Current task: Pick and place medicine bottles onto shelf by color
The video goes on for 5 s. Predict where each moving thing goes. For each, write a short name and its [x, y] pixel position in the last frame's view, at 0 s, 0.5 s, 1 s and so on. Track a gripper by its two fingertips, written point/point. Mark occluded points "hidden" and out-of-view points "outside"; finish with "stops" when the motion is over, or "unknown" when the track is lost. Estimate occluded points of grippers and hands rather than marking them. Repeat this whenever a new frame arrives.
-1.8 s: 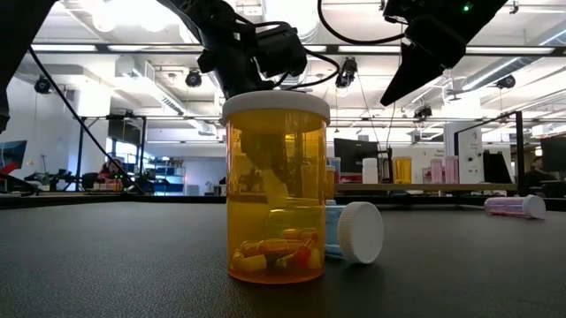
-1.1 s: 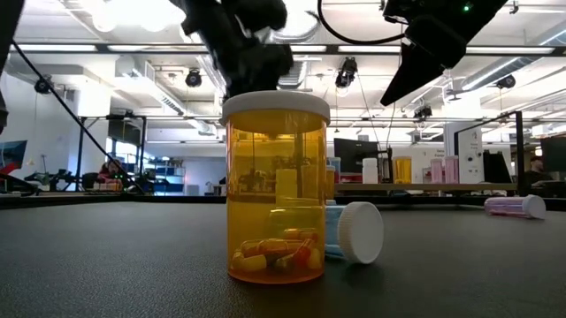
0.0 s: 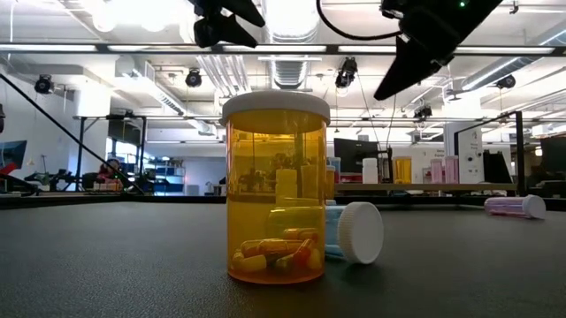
robot's left gripper: [253, 45]/[260, 27] [232, 26]/[235, 7] [210, 53]/[209, 38] [213, 69]/[214, 53] [216, 64]/[216, 47] [216, 64]/[216, 47] [216, 64]/[216, 47] [215, 66]/[215, 49] [212, 75]/[212, 59] [210, 82]/[210, 67] [210, 82]/[210, 67]
robot's right gripper: [377, 95]/[380, 96] [330, 52]/[339, 63] [347, 88]/[362, 101] [344, 92]/[359, 104] [357, 107]/[358, 114] [330, 110]/[336, 118] [331, 111]/[345, 123] [325, 100]/[339, 124] [340, 126]/[350, 140] [324, 149]/[330, 152] [315, 162]/[320, 166]

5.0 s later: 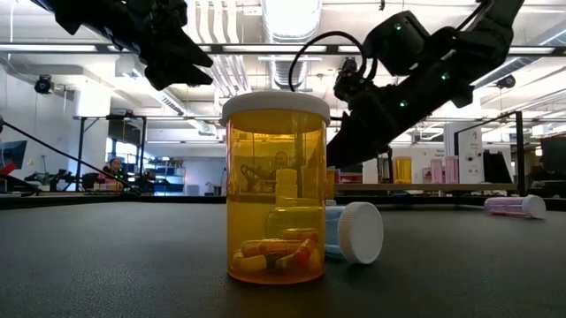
amber medicine bottle: [325, 183] [327, 177] [329, 171] [364, 150] [406, 144] [416, 163] [416, 163] [416, 163] [415, 164] [414, 164] [410, 165]
robot's right gripper: [315, 162]/[320, 166] [311, 173]/[316, 176] [313, 171]/[316, 173] [353, 105]/[361, 109] [398, 145]/[413, 145] [408, 162]/[424, 160] [406, 159]/[422, 158] [405, 159]/[422, 158] [405, 160]/[421, 159] [405, 160]/[421, 159] [400, 164]/[418, 163]

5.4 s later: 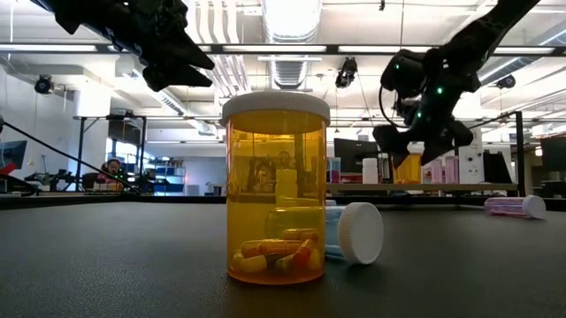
white medicine bottle: [287, 188] [287, 188] [287, 188] [287, 188] [287, 188] [287, 188] [287, 188] [325, 169] [365, 148] [382, 145] [379, 156]
robot's left gripper: [209, 85]/[212, 69] [209, 85]/[212, 70] [209, 85]/[211, 70] [203, 93]/[205, 79] stops
robot's right gripper: [396, 165]/[420, 163] [384, 134]/[410, 136] [337, 103]/[348, 110] [284, 124]/[293, 131] [279, 162]/[289, 169] [284, 171]/[295, 176] [288, 174]/[295, 176] [286, 143]/[292, 148] [358, 127]/[366, 128] [379, 141]/[390, 142] [375, 155]/[387, 156]

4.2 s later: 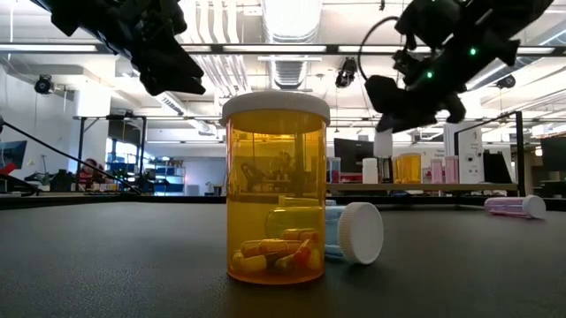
white medicine bottle: [384, 139] [381, 150] [378, 161] [377, 167] stops
robot's right gripper: [380, 128]/[390, 130] [378, 151]/[390, 152] [372, 160]/[384, 162] [373, 159]/[387, 161] [372, 159]/[387, 161] [372, 159]/[387, 161] [371, 159]/[385, 160] [370, 158]/[386, 160] [363, 141]/[384, 145] [345, 97]/[361, 109] [342, 108]/[355, 124]

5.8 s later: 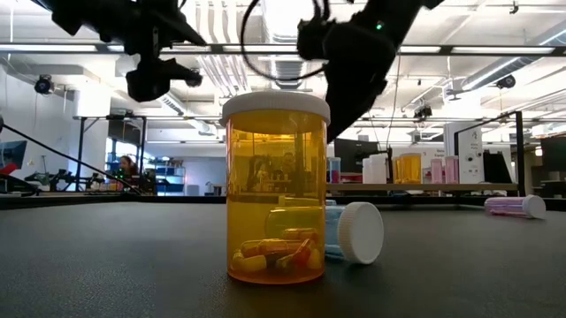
small blue pill bottle: [307, 206] [307, 206] [307, 206] [301, 157] [294, 96] [287, 34] [281, 12] [275, 4] [274, 2] [274, 2] [270, 5]
robot's left gripper: [199, 78]/[204, 48] [217, 8]/outside outside outside [253, 13]/outside [267, 15]/outside [267, 16]/outside [269, 6]/outside outside outside [281, 13]/[282, 4]
robot's right gripper: [321, 136]/[324, 141] [314, 199]/[317, 196] [313, 221]/[314, 217] [296, 154]/[299, 156] [305, 75]/[310, 79] [283, 25]/[289, 31] [279, 15]/[284, 22] [271, 3]/[276, 11] outside/[275, 8] [272, 4]/[277, 12] [310, 9]/[317, 24]

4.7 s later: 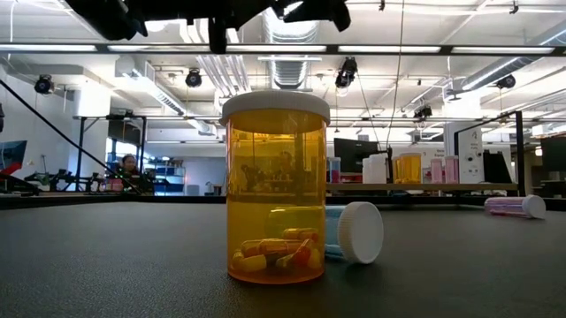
small blue pill bottle: [275, 4] [267, 5] hidden hidden hidden hidden hidden [291, 2] [324, 59] [345, 126] [343, 160]
robot's left gripper: outside [285, 20]/[284, 9] outside outside outside outside outside [272, 0]/outside [279, 18]/outside [281, 20]/outside [273, 28]/outside
robot's right gripper: [280, 9]/[287, 20] outside/[321, 11] outside outside outside outside outside outside [338, 48]/[333, 54] [343, 125]/[347, 127] [343, 152]/[350, 152]

